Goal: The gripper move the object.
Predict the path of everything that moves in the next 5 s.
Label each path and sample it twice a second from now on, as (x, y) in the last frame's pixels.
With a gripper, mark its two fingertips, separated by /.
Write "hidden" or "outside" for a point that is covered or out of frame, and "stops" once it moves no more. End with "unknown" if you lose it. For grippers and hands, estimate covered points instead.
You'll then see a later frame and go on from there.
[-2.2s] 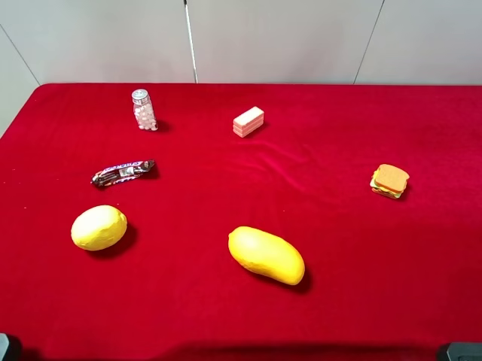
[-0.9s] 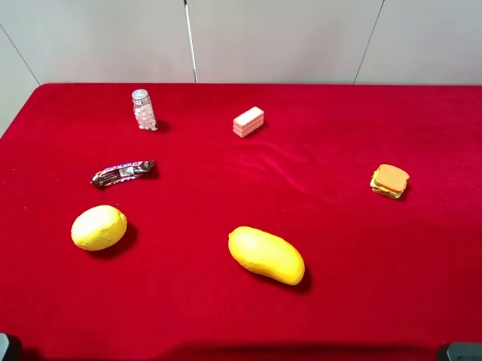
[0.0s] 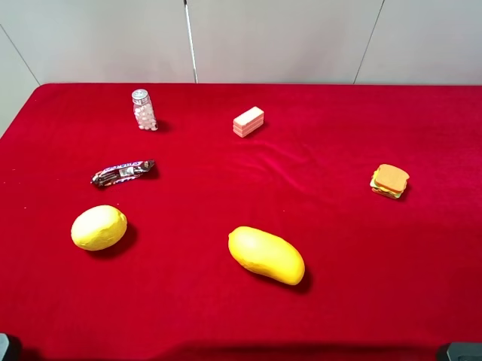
black robot gripper: outside outside outside outside (432, 57)/(439, 41) (368, 54)/(374, 34) (332, 53)/(339, 30) (302, 67)/(306, 43) (271, 81)/(273, 56) (255, 96)/(255, 71) (249, 111)/(249, 85)

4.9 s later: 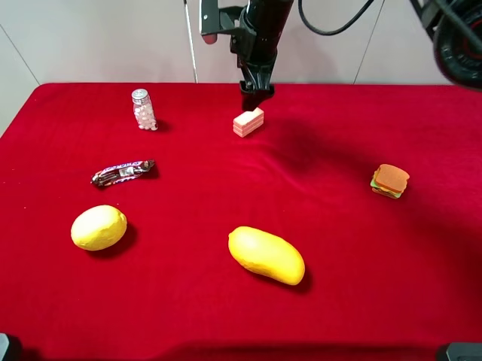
black robot gripper: (249, 108)/(249, 83) (250, 119)/(248, 94) (250, 131)/(248, 105) (249, 137)/(247, 111) (249, 138)/(246, 111) (250, 144)/(246, 116) (250, 144)/(246, 117) (250, 137)/(247, 121) (250, 131)/(248, 124) (250, 131)/(248, 124) (251, 123)/(249, 116)

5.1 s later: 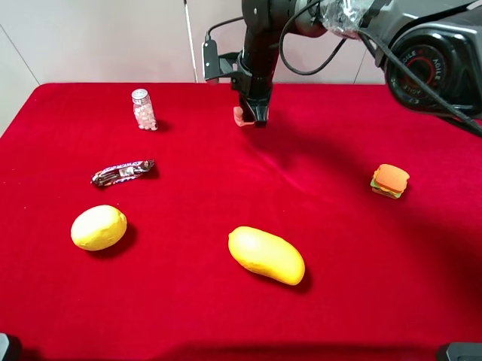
pink layered wafer block: (251, 114) (259, 103) (266, 92) (292, 105) (336, 134) (357, 167) (372, 200) (386, 233) (386, 242) (379, 241) (376, 241)
black robot gripper: (252, 121)/(249, 114) (258, 110)/(256, 102) (265, 99)/(263, 92) (291, 112)/(289, 103) (334, 141)/(334, 132) (355, 174)/(356, 164) (369, 207)/(371, 197) (384, 241)/(386, 230) (384, 249)/(387, 238) (377, 249)/(380, 237) (374, 248)/(377, 237)

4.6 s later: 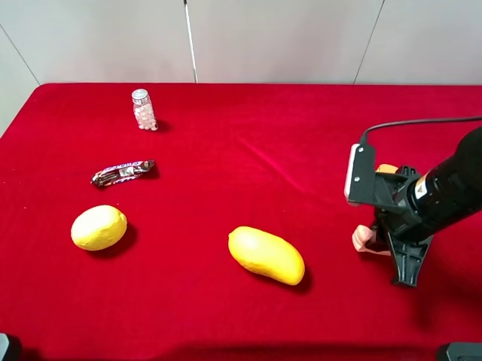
black robot gripper: (375, 248)/(378, 237) (373, 248)/(376, 237) (372, 249)/(375, 237) (371, 250)/(374, 237) (371, 255)/(374, 233) (371, 260)/(374, 230) (366, 270)/(378, 225) (373, 264)/(393, 220) (403, 239)/(426, 210) (446, 224)/(463, 205) (472, 229)/(480, 207)

